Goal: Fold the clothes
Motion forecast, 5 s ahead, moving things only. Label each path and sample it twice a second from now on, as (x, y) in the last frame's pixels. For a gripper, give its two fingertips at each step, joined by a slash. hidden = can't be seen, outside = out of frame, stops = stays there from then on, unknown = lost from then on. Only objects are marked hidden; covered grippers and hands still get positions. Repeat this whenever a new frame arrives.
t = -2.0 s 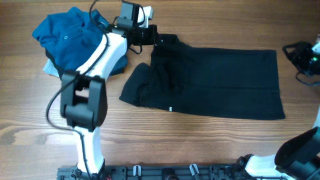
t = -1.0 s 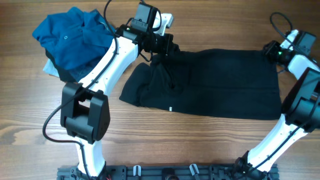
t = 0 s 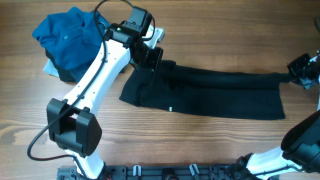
black polo shirt: (201, 92) (202, 93) (202, 93) (202, 93) (202, 93) (202, 93) (204, 93) (205, 90) (193, 90) (201, 90) (199, 90)
robot's left gripper: (158, 64)/(158, 64) (150, 83)/(156, 84) (138, 73)/(155, 79) (138, 72)/(156, 78) (138, 71)/(157, 77) (139, 70)/(157, 77) (139, 70)/(157, 77) (120, 65)/(136, 67) (110, 57)/(131, 60) stops
robot's right gripper: (291, 72)/(291, 72) (292, 82)/(293, 83) (295, 75)/(307, 88) (273, 87)/(284, 95) (279, 88)/(284, 93) (273, 94)/(288, 104) (275, 98)/(275, 98) (284, 72)/(284, 73) (223, 81)/(223, 81) (299, 81)/(299, 81) (245, 80)/(246, 80)

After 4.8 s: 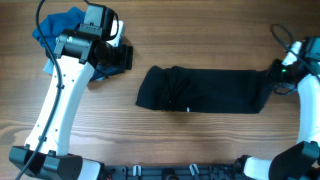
black polo shirt: (202, 90) (194, 90) (193, 90) (193, 90) (193, 90) (193, 90) (193, 91) (193, 91) (201, 91) (188, 89) (169, 86)
robot's left gripper: (109, 58)/(130, 61) (109, 58)/(131, 61) (109, 57)/(131, 60) (109, 56)/(132, 59) (109, 55)/(132, 58) (109, 59)/(131, 62) (121, 75)/(143, 77) (130, 90)/(151, 85) (161, 95)/(172, 91) (177, 93)/(185, 93) (155, 75)/(155, 74)
robot's right gripper: (269, 75)/(269, 75) (215, 84)/(230, 85) (240, 81)/(240, 81) (203, 106)/(203, 106) (227, 95)/(227, 95) (201, 95)/(201, 95) (209, 77)/(209, 77) (220, 65)/(221, 66) (228, 62)/(230, 62) (228, 62)/(231, 63) (229, 65)/(231, 65)

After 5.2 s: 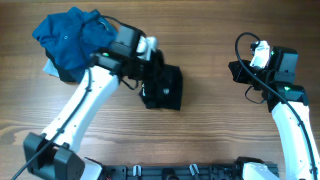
robot's left gripper: (157, 73)/(162, 73) (155, 76)/(157, 76) (188, 81)/(189, 81) (117, 56)/(129, 54) (123, 75)/(136, 72) (133, 92)/(144, 91) (136, 100)/(140, 100) (139, 98)/(139, 98) (132, 104)/(136, 103) (137, 101)/(140, 100) (138, 103)/(139, 103)
robot's right gripper: (230, 64)/(232, 65) (230, 65)/(233, 65) (223, 64)/(226, 64) (176, 83)/(179, 81) (185, 96)/(185, 96) (187, 91)/(195, 89) (180, 97)/(186, 94) (185, 103)/(185, 103) (183, 104)/(192, 101) (173, 109)/(173, 109) (194, 101)/(198, 101)

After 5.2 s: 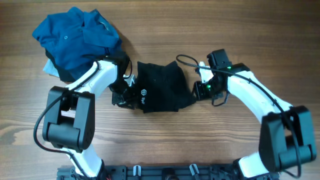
black polo shirt: (163, 87) (163, 87) (166, 88) (173, 88) (181, 89) (121, 59) (74, 40) (73, 46) stops
robot's left gripper: (134, 109)/(138, 108) (133, 78)/(141, 76) (138, 83)/(143, 82) (133, 83)/(152, 78) (169, 87)/(170, 87) (135, 34)/(135, 34) (60, 56)/(67, 40) (41, 60)/(64, 49) (50, 97)/(85, 91) stops
robot's right gripper: (191, 96)/(198, 95) (176, 66)/(182, 64) (181, 68)/(181, 68) (192, 74)/(201, 76) (192, 76)/(201, 78) (203, 61)/(211, 63) (201, 62)/(208, 63) (195, 47)/(203, 44) (202, 55)/(221, 43) (213, 39)/(217, 59) (227, 79)/(250, 80)

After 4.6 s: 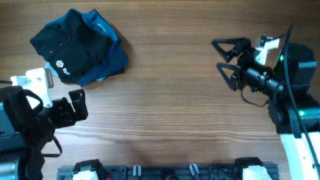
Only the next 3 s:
robot's left gripper: (48, 97)/(83, 91) (48, 98)/(83, 92) (48, 98)/(83, 92) (48, 98)/(83, 92) (40, 79)/(79, 76) (84, 92)/(112, 98) (92, 95)/(117, 100)
robot's right gripper: (214, 45)/(219, 66) (221, 90)/(247, 86) (216, 97)/(241, 91) stops

